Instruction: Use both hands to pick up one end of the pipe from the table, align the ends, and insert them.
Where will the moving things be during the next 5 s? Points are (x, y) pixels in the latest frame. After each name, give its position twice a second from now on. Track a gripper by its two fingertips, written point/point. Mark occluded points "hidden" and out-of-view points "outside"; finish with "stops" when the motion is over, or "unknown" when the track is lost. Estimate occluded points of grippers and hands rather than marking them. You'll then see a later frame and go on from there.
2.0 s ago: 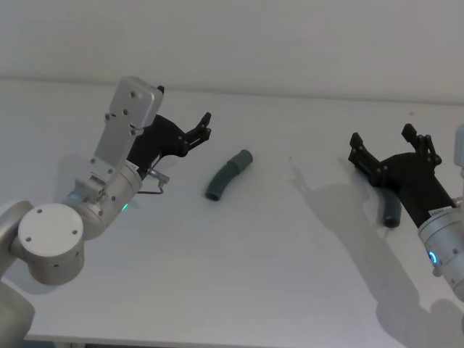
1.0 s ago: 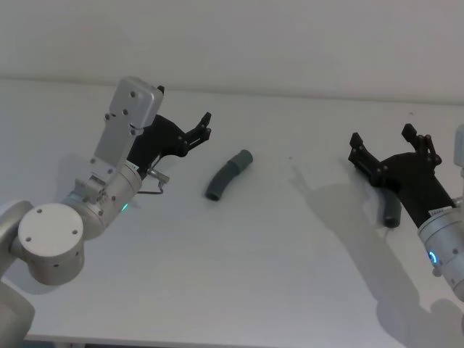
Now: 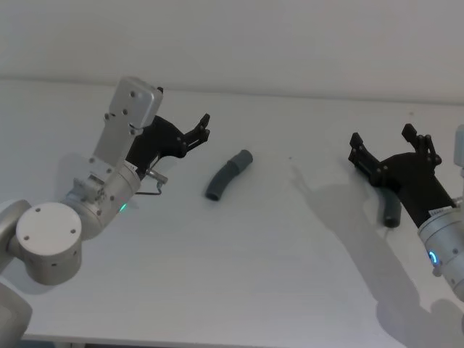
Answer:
robot's left gripper: (163, 90)/(207, 118) (159, 108)/(201, 137) (171, 125)/(209, 156) (196, 136)/(232, 167) (206, 145)/(241, 176) (209, 147)/(245, 175) (207, 145)/(243, 172) (207, 147)/(242, 175) (205, 149)/(239, 178) (209, 154)/(234, 174) (215, 160)/(226, 168)

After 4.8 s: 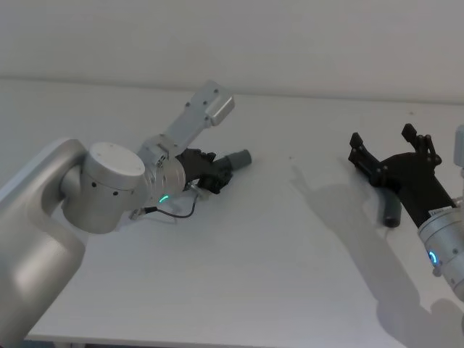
robot's right gripper: (354, 135)/(405, 125) (354, 135)/(405, 125) (354, 135)/(405, 125) (360, 142)/(410, 127) (373, 166)/(421, 146) (377, 173)/(422, 154) (372, 180)/(415, 162) (369, 173)/(410, 160) (366, 171)/(407, 161) (360, 175)/(400, 167) (356, 181)/(397, 172)

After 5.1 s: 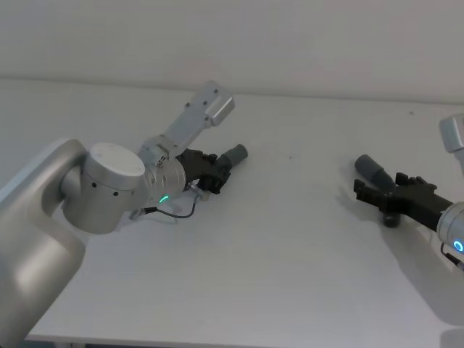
gray hose with white connector: (223, 164) (223, 164) (223, 164) (223, 164) (223, 164) (227, 161) (241, 142) (255, 122) (250, 117) (244, 121) (248, 130)
gray hose with open socket: (382, 188) (381, 188) (373, 189) (371, 191) (371, 191) (371, 189) (375, 174) (384, 158) (387, 154) (383, 169) (377, 181)
robot's left gripper: (216, 160)/(226, 168) (216, 160)/(226, 168) (216, 160)/(226, 168) (216, 160)/(226, 168) (216, 160)/(226, 168) (218, 158)/(229, 167) (236, 134)/(246, 144) (255, 109)/(264, 120) (246, 107)/(253, 120) (234, 113)/(240, 127) (249, 115)/(253, 130)
robot's right gripper: (356, 183)/(396, 174) (353, 187)/(393, 177) (357, 186)/(385, 179) (367, 185)/(377, 182) (369, 185)/(376, 183) (369, 184)/(376, 182) (374, 166)/(380, 164) (384, 146)/(390, 142) (384, 148)/(389, 143) (384, 162)/(387, 154) (371, 187)/(373, 179)

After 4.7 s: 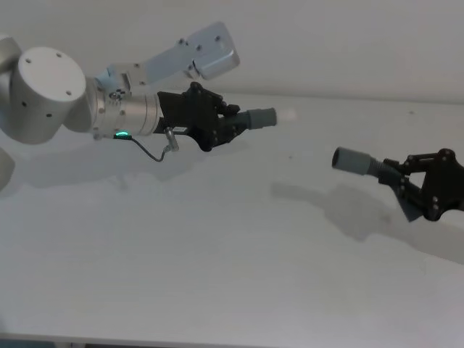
gray hose with white connector: (243, 123) (251, 135) (260, 146) (257, 151) (254, 152) (254, 154) (257, 156) (261, 157) (264, 158) (266, 159) (267, 161)
gray hose with open socket: (381, 176) (375, 185) (368, 193) (368, 189) (368, 184) (365, 180) (363, 178) (362, 177) stops
robot's left gripper: (238, 112)/(243, 127) (254, 121)/(257, 136) (254, 135)/(256, 150) (252, 138)/(253, 154) (248, 141)/(249, 157) (247, 143)/(249, 159) (249, 145)/(250, 161) (253, 144)/(254, 160) (259, 148)/(260, 164) (261, 150)/(262, 166) (262, 152)/(262, 169)
robot's right gripper: (380, 172)/(382, 164) (368, 191)/(369, 182) (364, 189)/(366, 181) (364, 185)/(366, 177) (364, 180)/(367, 172) (362, 176)/(364, 169) (360, 174)/(362, 167) (358, 175)/(361, 168) (357, 172)/(359, 164) stops

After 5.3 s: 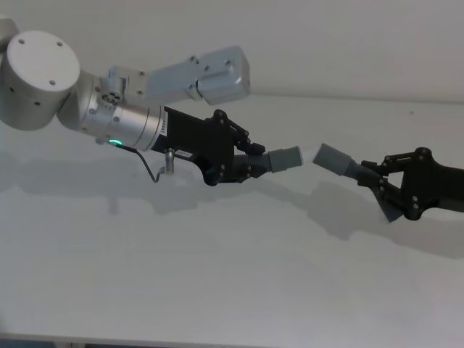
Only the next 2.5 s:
gray hose with white connector: (268, 162) (270, 166) (271, 171) stops
robot's left gripper: (263, 154)/(263, 171) (265, 159)/(265, 175) (269, 167)/(268, 184) stops

